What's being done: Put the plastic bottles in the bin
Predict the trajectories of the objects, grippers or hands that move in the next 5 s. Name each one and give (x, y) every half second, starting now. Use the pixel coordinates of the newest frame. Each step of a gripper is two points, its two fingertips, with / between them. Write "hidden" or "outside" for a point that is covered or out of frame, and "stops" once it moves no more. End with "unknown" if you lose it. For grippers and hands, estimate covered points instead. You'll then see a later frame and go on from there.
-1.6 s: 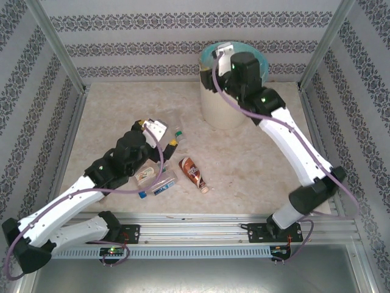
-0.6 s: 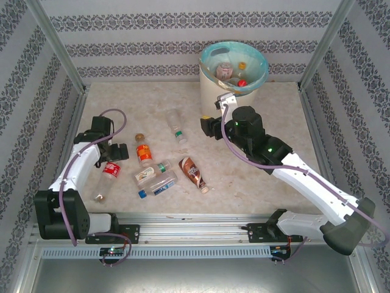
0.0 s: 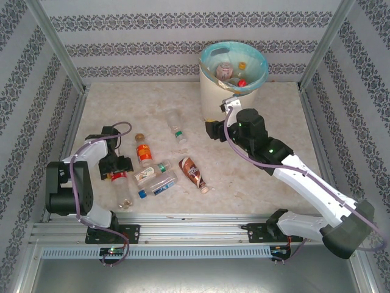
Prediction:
clear cola bottle with red label: (121, 184) (116, 158) (123, 143) (145, 144) (164, 144) (169, 135) hidden (221, 61) (221, 63) (223, 68) (223, 69)
robot's left gripper: (111, 177)/(128, 172) (113, 166)/(123, 163) (124, 121)/(135, 123) (162, 130)/(170, 140) (168, 133)/(174, 145) (157, 126)/(172, 150) (150, 121)/(169, 142) (147, 122)/(167, 143) (146, 124)/(166, 145) stops
robot's right gripper: (209, 121)/(225, 115) (213, 118)/(229, 113) (191, 117)/(203, 108) (164, 126)/(172, 111) (157, 127)/(161, 119) (161, 120)/(163, 117) (218, 31)/(224, 27) (220, 32)/(224, 29) (226, 40)/(230, 37) (218, 45)/(236, 35) (217, 36)/(235, 30)

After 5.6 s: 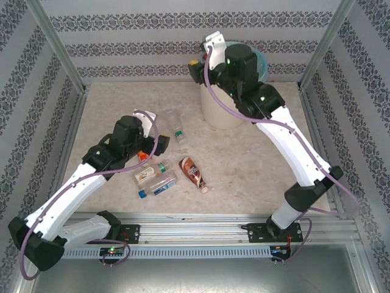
clear bottle with green neck band: (175, 126) (175, 126) (177, 126) (176, 126) (175, 127) (175, 120) (174, 113) (180, 114) (181, 114) (182, 114) (224, 54)
robot's left gripper: (142, 127)/(165, 137) (156, 133)/(178, 137) (165, 128)/(185, 129) (169, 123)/(186, 124) (171, 123)/(181, 124) (169, 105)/(179, 110) (175, 112)/(184, 122) (178, 114)/(186, 125) (179, 115)/(187, 126) (175, 112)/(187, 127) (157, 104)/(177, 123)
robot's right gripper: (194, 61)/(212, 52) (212, 106)/(228, 102) (230, 106)/(247, 102) (231, 107)/(249, 103) (231, 107)/(248, 103) (223, 106)/(240, 101) (190, 105)/(205, 99) (180, 106)/(195, 97) (176, 107)/(192, 99) (175, 110)/(186, 104) (216, 48)/(233, 41)

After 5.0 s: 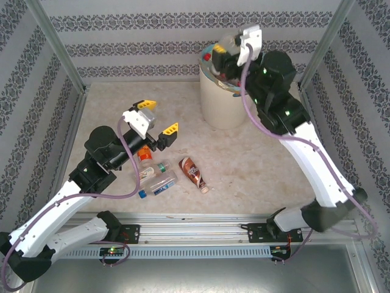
clear bottle with green neck band: (224, 54) (229, 55) hidden hidden (245, 68) (246, 68) stops
juice bottle with orange label: (143, 151) (143, 151) (143, 151) (143, 151) (143, 151) (143, 151) (143, 151) (143, 151) (143, 146) (143, 142) (144, 136)
robot's left gripper: (157, 104)/(177, 123) (149, 106)/(170, 123) (148, 108)/(169, 125) (147, 108)/(168, 125) (147, 110)/(169, 126) (148, 112)/(169, 127) (145, 117)/(166, 130) (135, 138)/(156, 142) (132, 153)/(150, 150) (141, 160)/(153, 158) (137, 142)/(148, 140)
robot's right gripper: (216, 46)/(234, 40) (228, 37)/(243, 31) (232, 49)/(249, 41) (228, 50)/(246, 42) (238, 56)/(252, 52) (242, 66)/(254, 65) (237, 48)/(254, 46) (206, 89)/(223, 84) (204, 108)/(221, 103) (211, 111)/(228, 107) (216, 110)/(233, 106)

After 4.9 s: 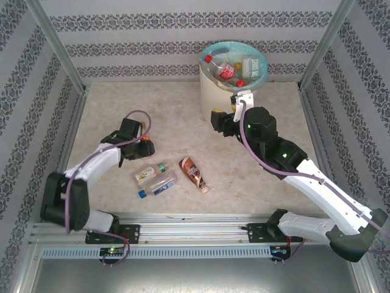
juice bottle with orange label: (143, 139) (148, 125) (157, 125) (169, 132) (180, 139) (215, 84) (232, 62) (235, 64) (235, 69) (237, 72) (239, 71)
robot's left gripper: (140, 153)/(150, 150) (138, 125)/(149, 129) (159, 134)/(167, 145) (173, 142)/(178, 156) (172, 141)/(180, 159) (166, 130)/(180, 152) stops
robot's right gripper: (215, 110)/(232, 107) (204, 112)/(219, 105) (182, 124)/(192, 111) (175, 124)/(181, 111) (176, 123)/(179, 116) (207, 65)/(217, 59) (231, 34)/(241, 31) (225, 40)/(242, 33) (235, 45)/(244, 43) (235, 48)/(248, 46) (221, 52)/(239, 50)

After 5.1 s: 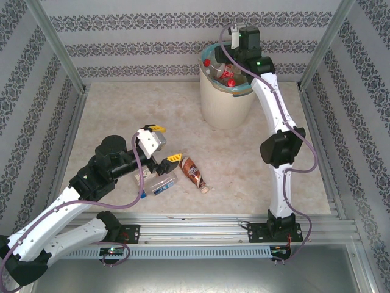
brown coffee bottle: (193, 174) (193, 174) (193, 174) (193, 174) (193, 174) (194, 174) (195, 173) (200, 167) (203, 152) (202, 135) (200, 132)
robot's left gripper: (166, 131)/(181, 154) (166, 131)/(181, 154) (161, 132)/(177, 153) (150, 145)/(169, 158) (172, 151)/(184, 168) (191, 153)/(189, 173) (192, 157)/(187, 175) (192, 157)/(189, 169) (193, 141)/(193, 154) (188, 134)/(194, 146) (188, 134)/(195, 144)
robot's right gripper: (221, 50)/(239, 47) (235, 55)/(247, 56) (235, 43)/(249, 44) (211, 82)/(227, 79) (239, 115)/(255, 114) (249, 113)/(266, 112) (248, 113)/(266, 111) (248, 113)/(265, 111) (243, 114)/(259, 112) (215, 111)/(226, 104) (208, 115)/(218, 108)

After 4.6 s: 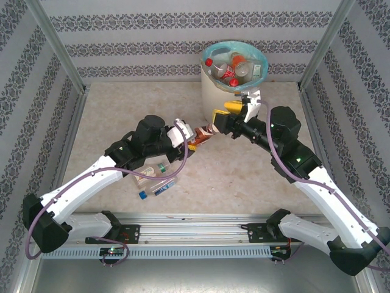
brown coffee bottle: (200, 135) (200, 132) (199, 131) (199, 130) (210, 111) (233, 52) (227, 52) (226, 57) stops
robot's left gripper: (188, 135)/(194, 146) (189, 134)/(195, 144) (189, 134)/(195, 144) (188, 133)/(195, 143) (179, 125)/(194, 144) (171, 117)/(189, 137) (171, 115)/(189, 137) (170, 115)/(188, 136) (166, 116)/(185, 136) (156, 149)/(171, 163) (159, 172)/(171, 183)
robot's right gripper: (214, 111)/(225, 105) (206, 115)/(215, 109) (204, 114)/(214, 108) (206, 114)/(213, 111) (213, 104)/(216, 103) (240, 28)/(246, 27) (223, 41)/(231, 39) (222, 62)/(232, 59) (221, 47)/(238, 44) (203, 95)/(218, 88) (217, 113)/(231, 107)

